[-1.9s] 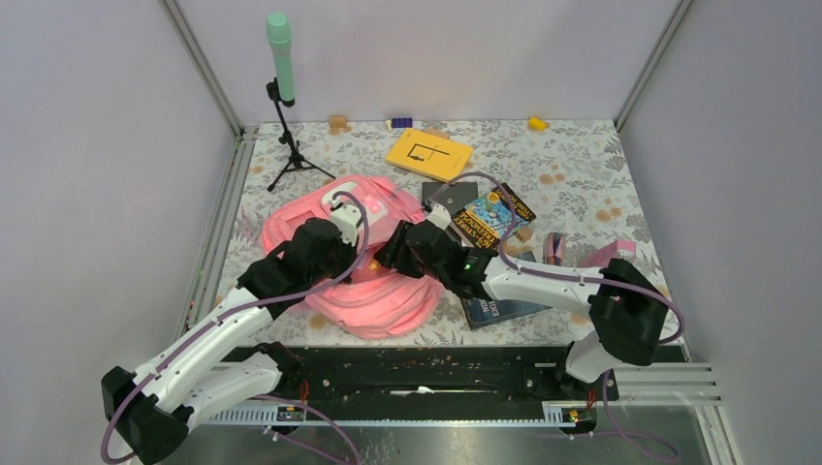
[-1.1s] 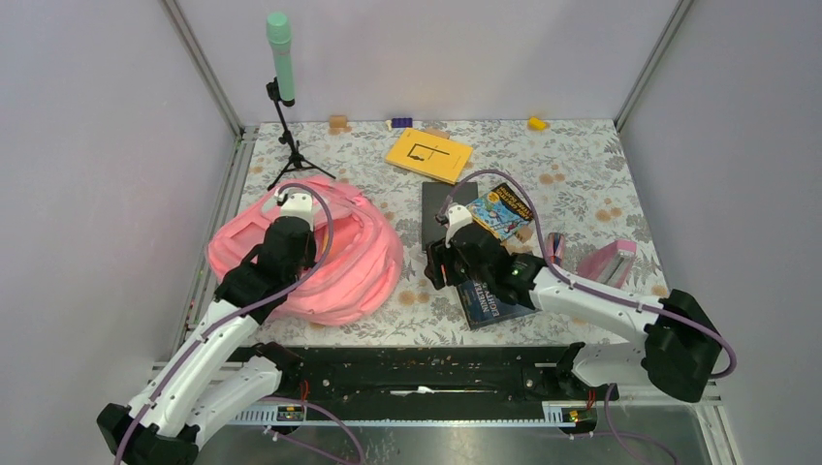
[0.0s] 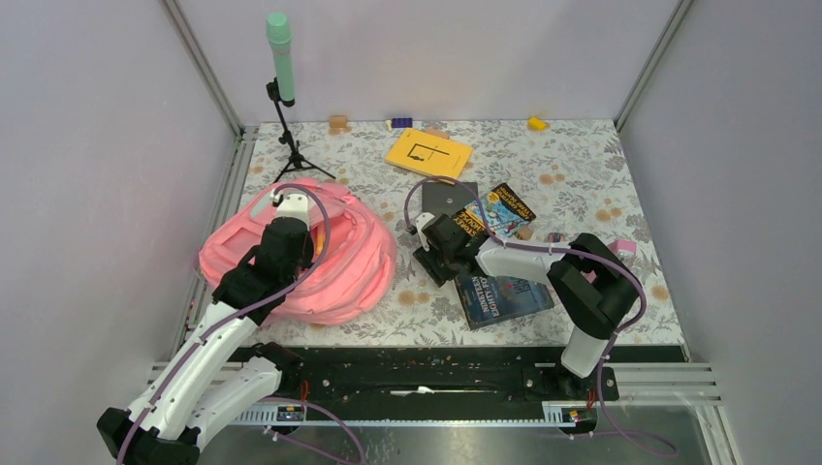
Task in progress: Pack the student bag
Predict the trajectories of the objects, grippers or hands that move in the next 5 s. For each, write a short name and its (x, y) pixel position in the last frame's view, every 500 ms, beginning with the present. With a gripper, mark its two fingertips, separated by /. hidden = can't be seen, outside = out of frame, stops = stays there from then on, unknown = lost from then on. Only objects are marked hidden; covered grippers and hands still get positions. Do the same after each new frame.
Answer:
pink backpack: (301, 253) (301, 253) (304, 254) (317, 254) (337, 254) (347, 254) (350, 254) (352, 254) (354, 254) (356, 254) (361, 253)
orange marker: (319, 240) (319, 240) (324, 244) (341, 251) (359, 255) (369, 257) (372, 258) (375, 259) (376, 259) hidden hidden
robot's left gripper: (298, 243)/(300, 243) (298, 243)/(300, 243) (303, 244)/(305, 245) (330, 252)/(332, 252) (347, 256)/(348, 257) (353, 261)/(355, 261) (356, 261)/(358, 262) (359, 261)/(360, 261) (361, 264)/(363, 265) (352, 248)/(384, 267) (297, 233)/(336, 233)
robot's right gripper: (434, 277)/(446, 266) (428, 281)/(438, 273) (431, 281)/(436, 278) (449, 273)/(455, 270) (446, 294)/(452, 293) (406, 279)/(412, 280) (386, 256)/(392, 258) (383, 251)/(393, 254) (400, 249)/(419, 249) (414, 263)/(432, 259) (374, 303)/(393, 298)

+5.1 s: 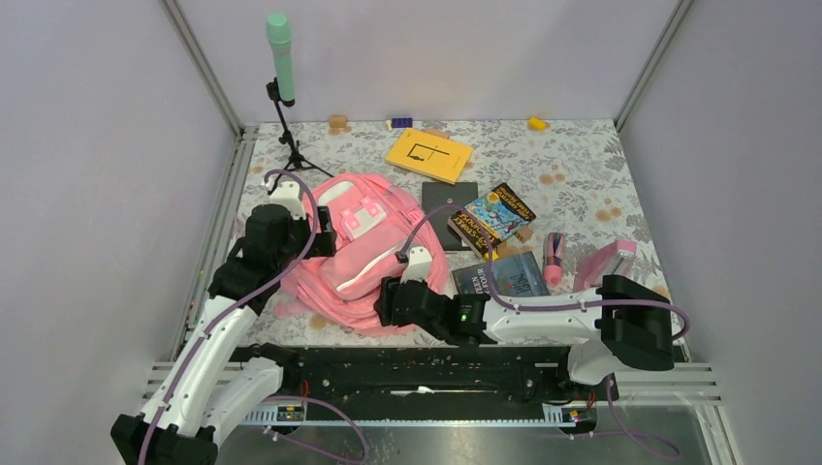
pink backpack: (362, 253) (361, 253) (361, 244) (361, 239) (363, 237) (365, 237) (366, 236) (366, 233) (370, 230) (380, 231) (382, 233)
dark grey notebook: (451, 215) (451, 215) (451, 215) (451, 215) (451, 215) (451, 215) (451, 215) (452, 213) (455, 209) (462, 203) (467, 199)
colourful paperback book: (492, 217) (492, 217) (492, 217) (492, 217) (492, 217) (492, 217) (492, 217) (492, 217) (495, 216) (502, 208) (507, 204)
robot's left gripper: (295, 232)/(334, 232) (291, 232)/(331, 231) (290, 232)/(330, 231) (290, 232)/(331, 231) (290, 232)/(330, 231) (290, 232)/(330, 231) (289, 232)/(330, 231) (290, 232)/(330, 232) (295, 234)/(334, 233) (327, 259)/(359, 251) (343, 265)/(372, 260)
robot's right gripper: (375, 305)/(393, 300) (406, 312)/(429, 308) (423, 293)/(423, 293) (426, 271)/(445, 268) (362, 287)/(383, 284) (345, 290)/(370, 291) (351, 287)/(376, 289) (354, 282)/(373, 285) (371, 283)/(371, 283) (394, 280)/(394, 280) (408, 279)/(408, 279)

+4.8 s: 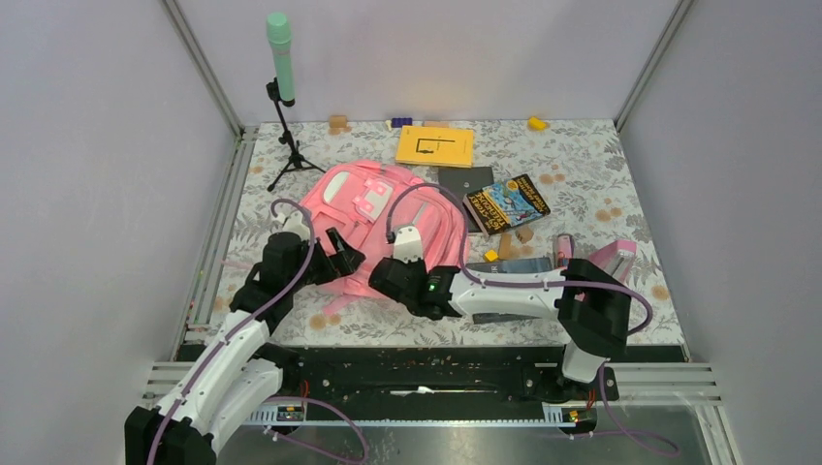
pink backpack: (383, 232) (381, 234) (379, 235) (378, 236) (378, 236) (376, 237) (375, 239) (374, 240) stops
robot's left gripper: (335, 264)/(364, 256) (356, 265)/(385, 270) (378, 264)/(404, 286) (393, 258)/(414, 280) (404, 273)/(408, 277) (405, 276)/(407, 278) (404, 276)/(407, 279) stops
robot's right gripper: (406, 279)/(406, 279) (418, 280)/(418, 280) (420, 281)/(420, 281) (420, 283)/(420, 283) (430, 280)/(430, 280) (432, 298)/(447, 290) (421, 297)/(439, 281) (420, 296)/(438, 280) (417, 290)/(432, 275) (410, 284)/(419, 275) (415, 278)/(415, 278)

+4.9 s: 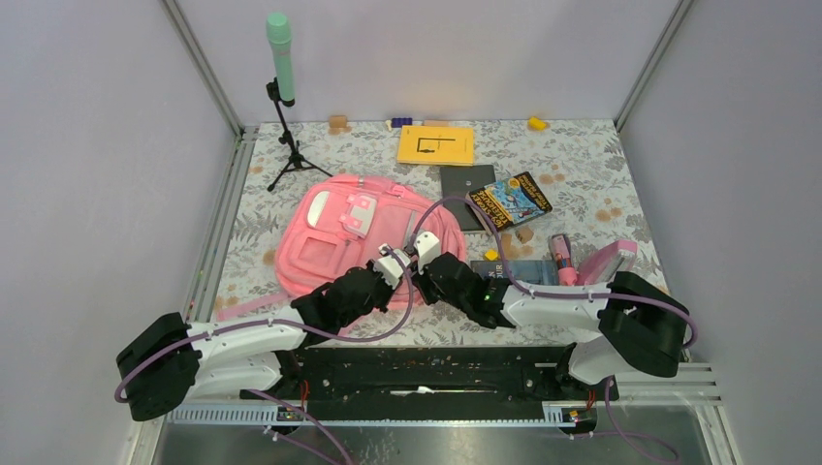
pink backpack: (369, 243) (369, 244) (369, 245) (371, 248) (376, 252) (379, 253) (379, 254) (376, 256) (372, 257) (369, 258) (379, 256)
robot's left gripper: (398, 278)/(401, 281) (397, 275)/(400, 277) (396, 274)/(399, 276) (401, 272)/(404, 274) (391, 264)/(419, 282) (415, 254)/(440, 270) (429, 264)/(430, 265) (415, 267)/(416, 268) (400, 272)/(401, 272) (393, 275)/(394, 276) (383, 259)/(412, 277)
robot's right gripper: (415, 278)/(415, 278) (417, 271)/(417, 271) (420, 266)/(420, 266) (434, 255)/(434, 255) (442, 259)/(442, 259) (443, 261)/(443, 261) (444, 262)/(444, 262) (435, 257)/(435, 257) (433, 254)/(433, 254) (439, 243)/(439, 243) (455, 245)/(455, 245)

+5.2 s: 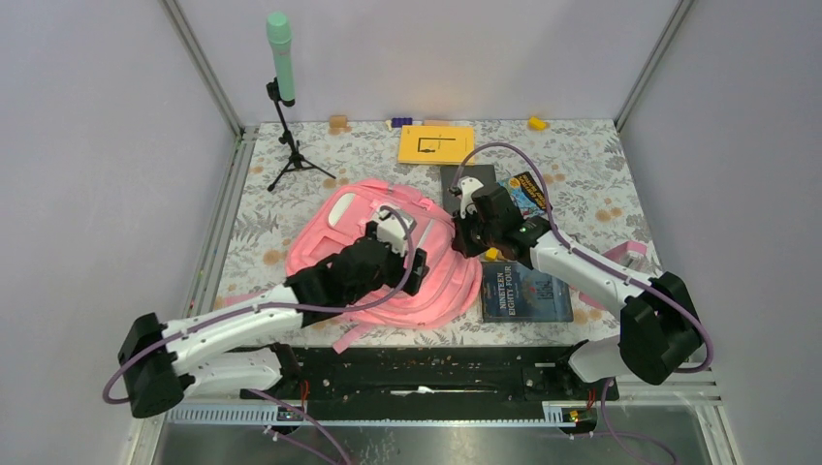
pink backpack: (384, 256) (384, 256) (384, 256) (384, 256) (378, 259) (373, 264) (363, 268) (351, 271) (342, 273) (339, 280) (350, 288)
robot's left gripper: (397, 250)/(428, 268) (421, 244)/(447, 261) (433, 252)/(451, 266) (436, 256)/(438, 257) (424, 265)/(425, 266) (408, 269)/(409, 269) (392, 275)/(394, 276) (385, 278)/(387, 279) (380, 278)/(382, 279) (374, 283)/(375, 284) (388, 306)/(388, 307)
robot's right gripper: (454, 246)/(454, 246) (455, 247)/(455, 247) (454, 247)/(454, 247) (454, 247)/(454, 247) (450, 249)/(450, 249) (441, 248)/(441, 248) (429, 248)/(429, 248) (415, 243)/(415, 243) (401, 239)/(402, 238) (419, 203)/(433, 188) (455, 242)/(476, 228)

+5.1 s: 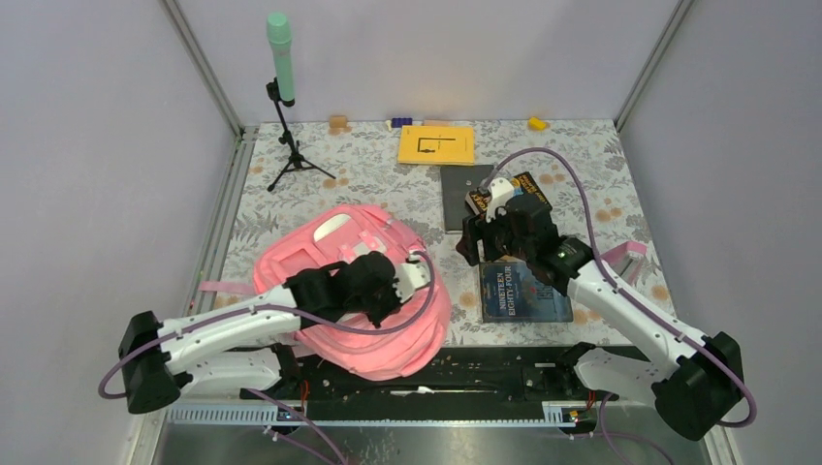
pink backpack: (355, 290) (373, 283) (366, 277) (362, 276) (362, 276) (362, 275) (371, 267) (378, 260) (380, 256) (382, 253) (385, 247)
robot's left gripper: (399, 308)/(399, 309) (413, 308)/(413, 309) (396, 298)/(397, 299) (393, 297)/(394, 299) (393, 297)/(394, 299) (392, 296)/(393, 298) (393, 286)/(393, 288) (394, 276)/(396, 277) (397, 269)/(398, 270) (401, 266)/(402, 267) (409, 262)/(411, 263)
robot's right gripper: (457, 247)/(480, 235) (439, 256)/(459, 251) (434, 252)/(450, 249) (412, 239)/(424, 237) (418, 245)/(425, 243) (420, 243)/(420, 243) (436, 236)/(436, 236) (448, 238)/(448, 238) (451, 246)/(451, 246) (455, 248)/(455, 248) (460, 251)/(460, 251)

